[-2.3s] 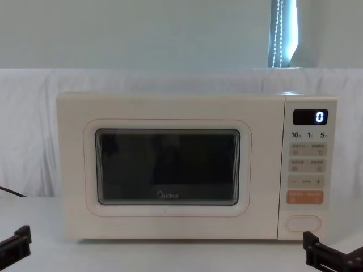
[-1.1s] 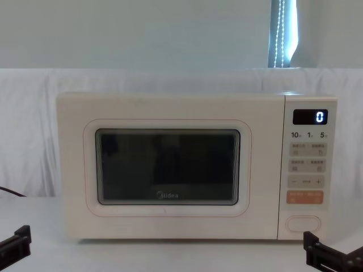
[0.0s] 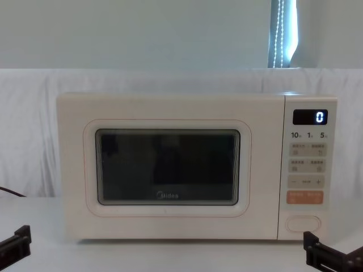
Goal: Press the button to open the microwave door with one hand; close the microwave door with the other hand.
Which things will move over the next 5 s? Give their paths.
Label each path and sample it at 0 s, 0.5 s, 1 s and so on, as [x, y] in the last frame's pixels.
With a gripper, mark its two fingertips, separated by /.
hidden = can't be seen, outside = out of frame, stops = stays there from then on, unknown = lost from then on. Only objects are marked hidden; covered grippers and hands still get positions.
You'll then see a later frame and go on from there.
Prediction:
right gripper: [308, 238]/[362, 238] [308, 238]/[362, 238] [308, 238]/[362, 238] [318, 236]/[357, 235] [328, 235]/[351, 233] [336, 233]/[346, 232] [333, 238]/[340, 237] [320, 238]/[326, 238] [311, 234]/[317, 234] [309, 231]/[315, 231] [309, 230]/[314, 230]

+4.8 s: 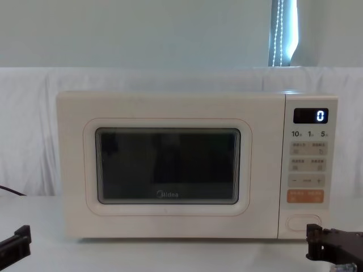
cream microwave door with window: [171, 167] [171, 167] [171, 167] [171, 167] [172, 166] [173, 165] [173, 165] [172, 166] [174, 170] [170, 180] [133, 184]
right gripper: [310, 230]/[315, 230] [307, 230]/[313, 230] [309, 228]/[314, 228] [307, 226]/[312, 226] [307, 223]/[312, 223] stops

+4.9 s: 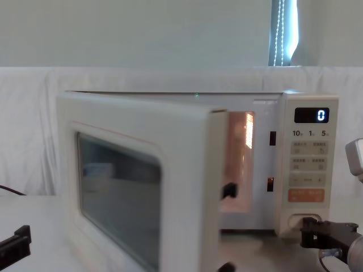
cream microwave door with window: [142, 185] [97, 183] stops
left gripper: [0, 232]/[26, 232] [0, 232]/[26, 232] [0, 232]/[26, 232] [0, 232]/[26, 232] [0, 232]/[26, 232] [0, 232]/[26, 232] [0, 232]/[26, 232] [0, 232]/[24, 232] [0, 231]/[11, 231] outside outside
right gripper: [305, 223]/[310, 223] [311, 222]/[316, 222] [322, 221]/[327, 221] [329, 221]/[335, 221] stops

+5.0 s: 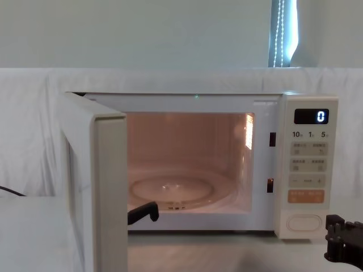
cream microwave door with window: [95, 183] [95, 183] [95, 183] [114, 185] [149, 185] [169, 183] [172, 179] [175, 175] [175, 171] [174, 168] [173, 166]
left gripper: outside [12, 180]/[18, 180] [44, 139]/[49, 139] [74, 132]/[80, 132] [107, 125]/[113, 125] [136, 122]/[142, 122] [154, 116]/[159, 116] [171, 111]/[176, 111] [177, 108]/[183, 108] [180, 106]/[185, 106] [181, 104]/[187, 104]

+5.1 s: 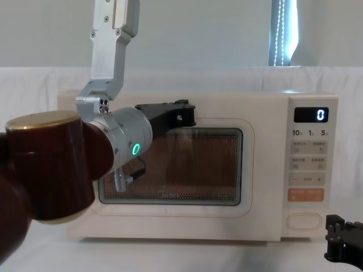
left gripper: [181, 104]/[187, 104] [183, 102]/[188, 102] [184, 102]/[189, 102] [184, 103]/[189, 103] [187, 103]/[192, 103] [157, 119]/[163, 119] [114, 161]/[120, 161] [89, 190]/[96, 190] [80, 202]/[87, 202] [71, 214]/[78, 214] [71, 214]/[78, 214]

